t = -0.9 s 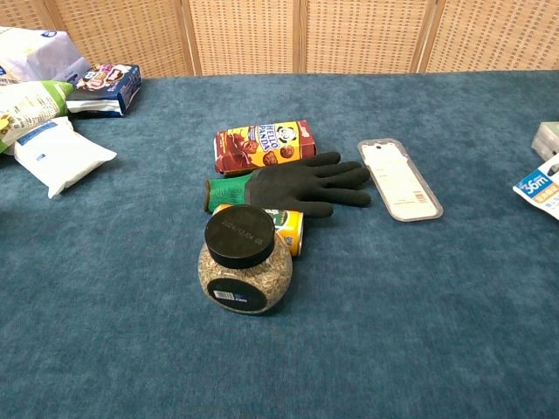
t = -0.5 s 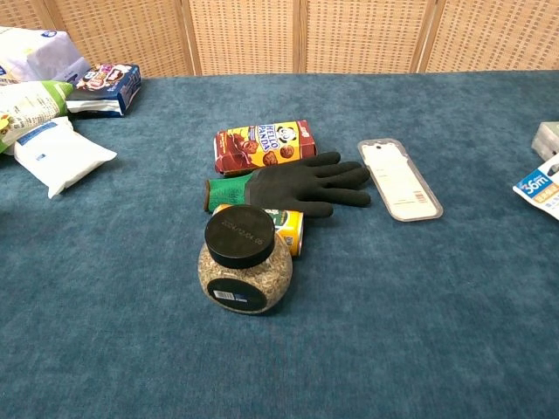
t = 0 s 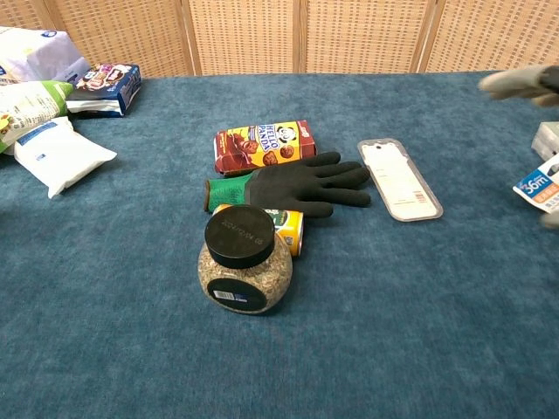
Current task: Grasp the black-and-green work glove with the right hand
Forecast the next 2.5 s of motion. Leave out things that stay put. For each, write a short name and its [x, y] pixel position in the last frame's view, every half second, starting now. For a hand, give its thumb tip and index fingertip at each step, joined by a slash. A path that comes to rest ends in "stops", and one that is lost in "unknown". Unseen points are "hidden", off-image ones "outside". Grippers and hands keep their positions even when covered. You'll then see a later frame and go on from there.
black-and-green work glove: [291, 185] [291, 185] [291, 185] [291, 185] [290, 190] [300, 174]
yellow drink can: [258, 230] [258, 230] [258, 230] [258, 230] [252, 230] [234, 229]
right robot hand: [542, 221]/[480, 86] [402, 202]/[343, 98] [344, 205]/[293, 120] [330, 221]/[276, 145] [307, 232]/[262, 175] [282, 196]/[270, 158]

